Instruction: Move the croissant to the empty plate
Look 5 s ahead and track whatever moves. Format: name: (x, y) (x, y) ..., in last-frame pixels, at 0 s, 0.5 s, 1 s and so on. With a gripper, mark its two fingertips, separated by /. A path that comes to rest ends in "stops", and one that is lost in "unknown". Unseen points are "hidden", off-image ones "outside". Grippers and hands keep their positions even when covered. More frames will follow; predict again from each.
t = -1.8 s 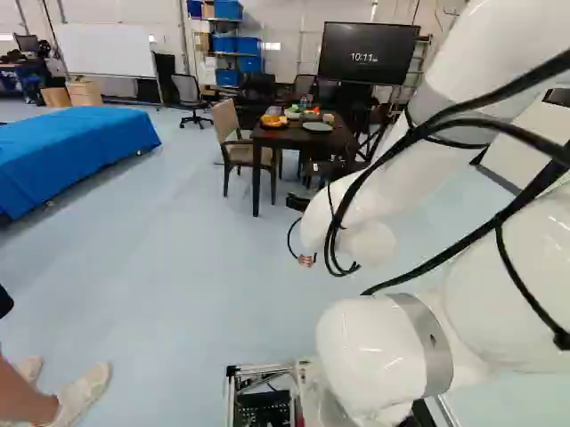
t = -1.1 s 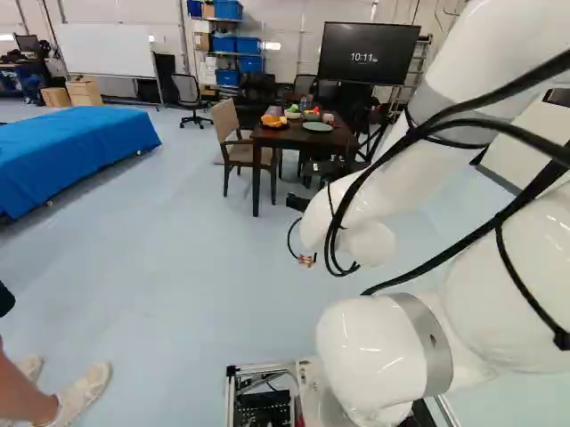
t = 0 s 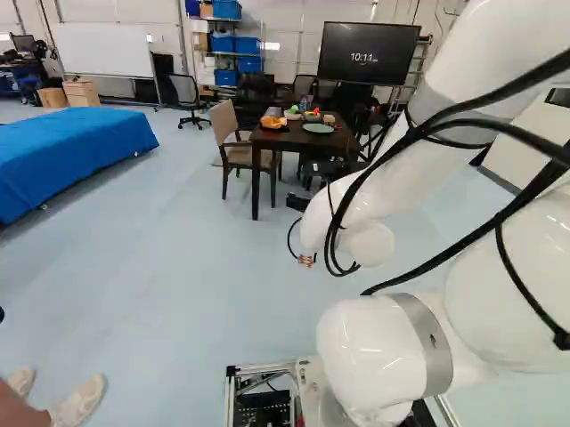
golden croissant: (271, 122) (270, 126) (269, 130) (267, 134) (266, 139) (266, 145) (270, 152) (274, 161) (272, 171) stops

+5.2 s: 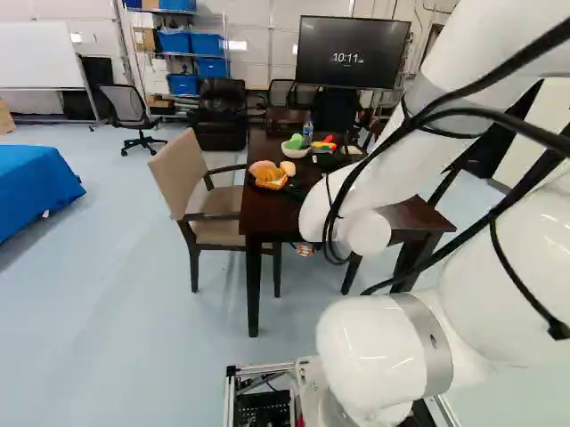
robot's right gripper: (294, 189)/(332, 188) (293, 177)/(330, 177) (291, 176)/(327, 176) (287, 176)/(322, 175) (280, 172)/(315, 172) (272, 167)/(305, 168) (263, 159)/(296, 168) (261, 148)/(292, 162) (263, 144)/(294, 161) (266, 152)/(297, 168) (265, 157)/(297, 168)

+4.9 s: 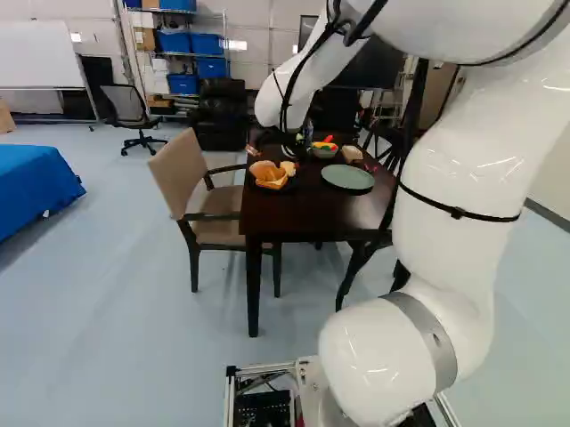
robot's right gripper: (263, 156)/(295, 168) (270, 159)/(300, 170) (272, 160)/(300, 173) (269, 163)/(297, 172) (268, 163)/(295, 172) (260, 164)/(286, 176) (260, 165)/(284, 178) (264, 165)/(287, 179) (264, 165)/(287, 178) (265, 165)/(286, 178) (267, 169)/(283, 178)

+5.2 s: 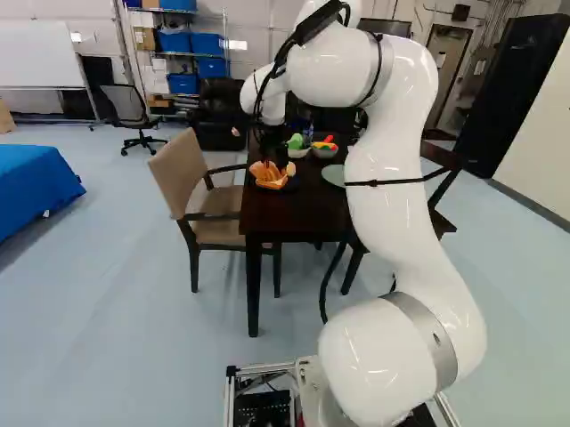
golden croissant: (271, 174) (271, 174) (271, 173) (273, 168) (275, 163) (280, 158) (294, 152) (307, 148) (320, 148) (333, 148) (343, 151)
robot's right gripper: (269, 170)/(282, 178) (269, 170)/(282, 178) (268, 172)/(279, 179) (268, 172)/(278, 179) (269, 164)/(279, 171) (278, 153)/(288, 161) (294, 146)/(304, 154) (308, 144)/(318, 152) (320, 143)/(329, 151) (331, 143)/(340, 151) (342, 145)/(351, 154)

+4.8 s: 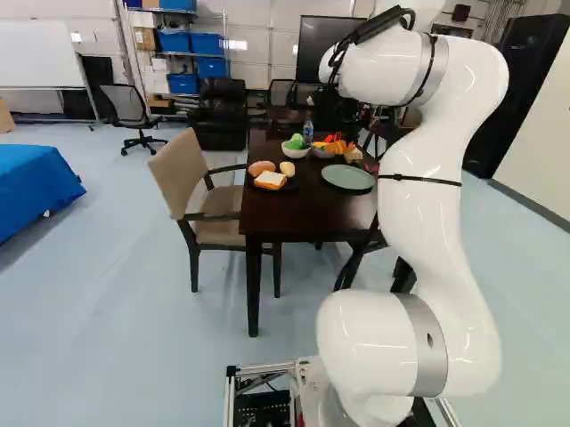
golden croissant: (340, 148) (348, 156) (343, 163) (345, 171) (345, 175) stops
robot's right gripper: (338, 143)/(347, 152) (347, 151)/(356, 159) (341, 159)/(348, 168) (345, 167)/(352, 175) (345, 170)/(352, 178) (343, 165)/(355, 179) (342, 163)/(357, 179) (342, 163)/(357, 179) (343, 159)/(357, 176) (340, 151)/(355, 169) (338, 144)/(354, 162)

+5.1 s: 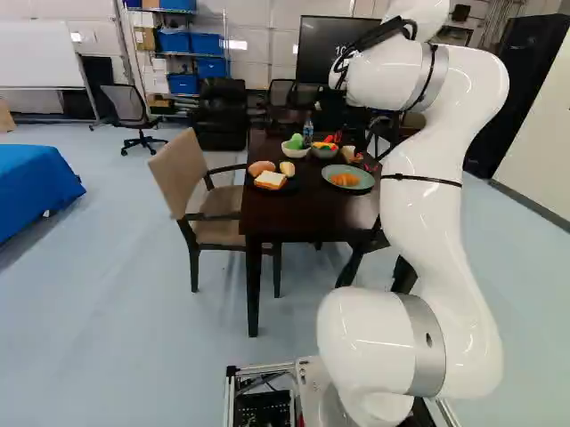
robot's right gripper: (338, 144)/(354, 162) (338, 144)/(353, 162) (335, 144)/(352, 163) (330, 145)/(349, 164) (322, 147)/(344, 167) (313, 152)/(338, 171) (304, 161)/(334, 176) (298, 172)/(331, 182) (296, 182)/(331, 188) (295, 191)/(332, 193) (294, 195)/(332, 195)

